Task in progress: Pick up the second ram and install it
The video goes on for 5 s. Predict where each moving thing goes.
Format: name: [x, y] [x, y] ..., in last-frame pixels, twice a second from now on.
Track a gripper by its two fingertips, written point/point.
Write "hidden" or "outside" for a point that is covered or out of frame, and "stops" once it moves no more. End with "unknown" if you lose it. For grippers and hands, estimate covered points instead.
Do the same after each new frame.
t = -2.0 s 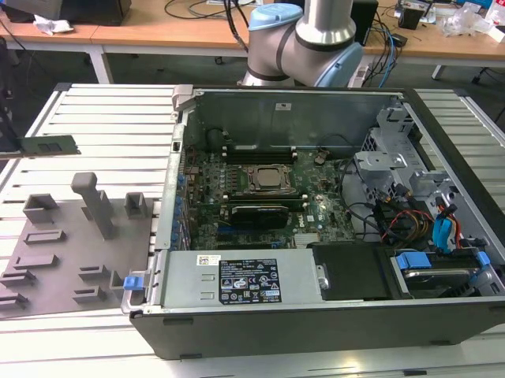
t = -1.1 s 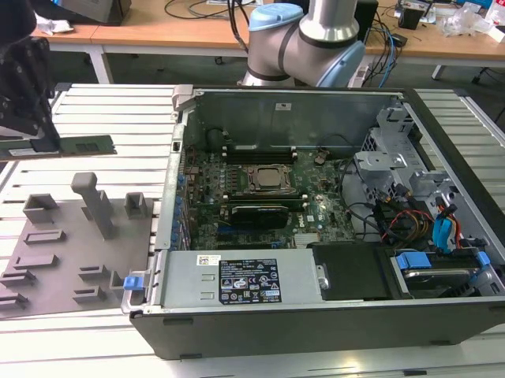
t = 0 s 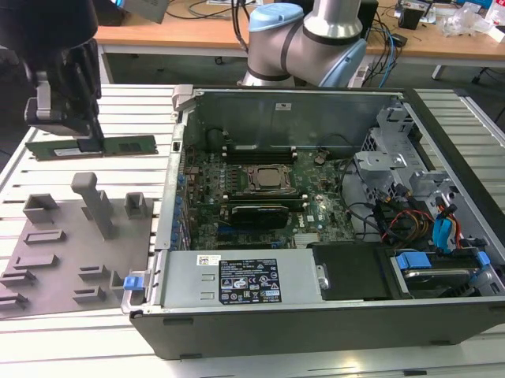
green RAM stick: [92, 147] [112, 147] [131, 148] [147, 148] [163, 147] [184, 147] [201, 147] [214, 147] [228, 148] [246, 148] [264, 148]
black robot gripper: [91, 151]/[93, 146] [111, 151]/[113, 146] [130, 151]/[132, 146] [146, 151]/[148, 146] [163, 151]/[164, 146] [183, 151]/[184, 146] [201, 151]/[202, 146] [214, 151]/[215, 146] [229, 151]/[229, 146] [247, 151]/[247, 146] [266, 151]/[265, 146]

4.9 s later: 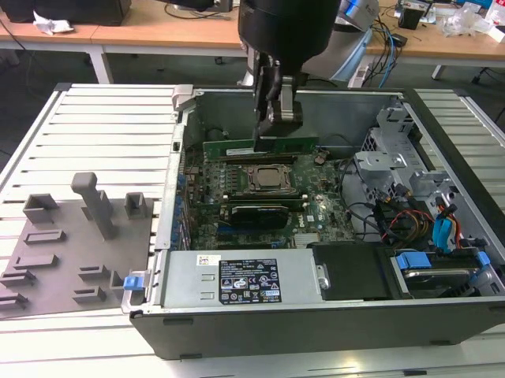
green RAM stick: [261, 148] [275, 149] [289, 149] [304, 149] [314, 149] [324, 150] [325, 149] [324, 147] [322, 143] [320, 148] [319, 152]
black robot gripper: [263, 151]/[262, 146] [277, 151]/[276, 146] [291, 151]/[290, 146] [307, 152]/[306, 146] [318, 152]/[316, 147] [327, 153]/[326, 147] [328, 152]/[326, 147] [327, 150]/[326, 145] [324, 146]/[323, 142] [323, 151]/[321, 146] [322, 155]/[320, 149]

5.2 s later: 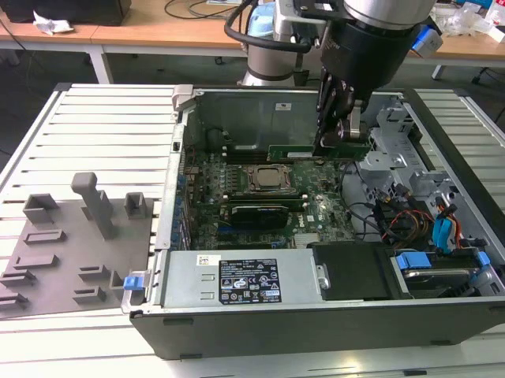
green RAM stick: [319, 153] [317, 157] [314, 155] [310, 150] [308, 147] [307, 150] [306, 153] [306, 154] [305, 154] [302, 155] [300, 158]
black robot gripper: [321, 156]/[320, 150] [319, 160]/[317, 154] [316, 158]/[314, 153] [312, 153]/[311, 148] [310, 150]/[309, 145] [310, 153]/[308, 148] [309, 156]/[307, 151] [309, 157]/[307, 152] [308, 157]/[306, 152] [304, 158]/[303, 154] [302, 161]/[301, 156]

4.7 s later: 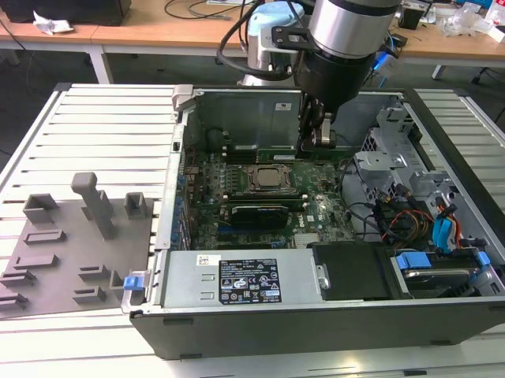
green RAM stick: [301, 156] [299, 159] [298, 162] [297, 165] [293, 167] [290, 170] [287, 172] [283, 175] [280, 176] [278, 178] [275, 179]
black robot gripper: [303, 159]/[302, 154] [302, 162]/[301, 157] [300, 164]/[300, 160] [299, 167]/[298, 162] [296, 170]/[295, 165] [292, 172]/[291, 167] [288, 175]/[288, 170] [285, 177]/[284, 172] [282, 179]/[281, 174] [279, 180]/[278, 176] [276, 182]/[276, 177]

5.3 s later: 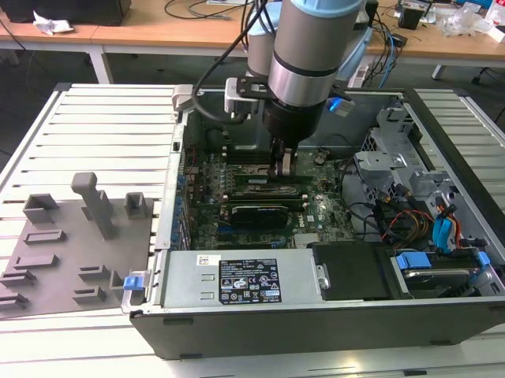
green RAM stick: [273, 180] [271, 184] [269, 187] [267, 191] [267, 192] stops
black robot gripper: [275, 183]/[274, 178] [272, 186]/[272, 181] [270, 189]/[270, 185] [268, 192]/[268, 188] stops

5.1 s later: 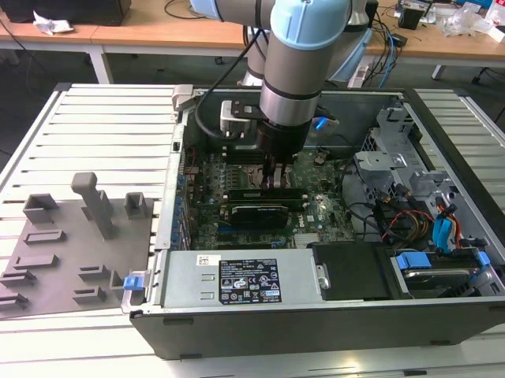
black robot gripper: [267, 195]/[267, 187] [267, 195]/[267, 188] [267, 195]/[267, 188] [266, 196]/[266, 189] [267, 188]/[267, 182] [267, 176]/[267, 169] [268, 175]/[268, 170] [269, 174]/[269, 170] [272, 175]/[272, 171] [281, 179]/[281, 175] [290, 183]/[289, 179]

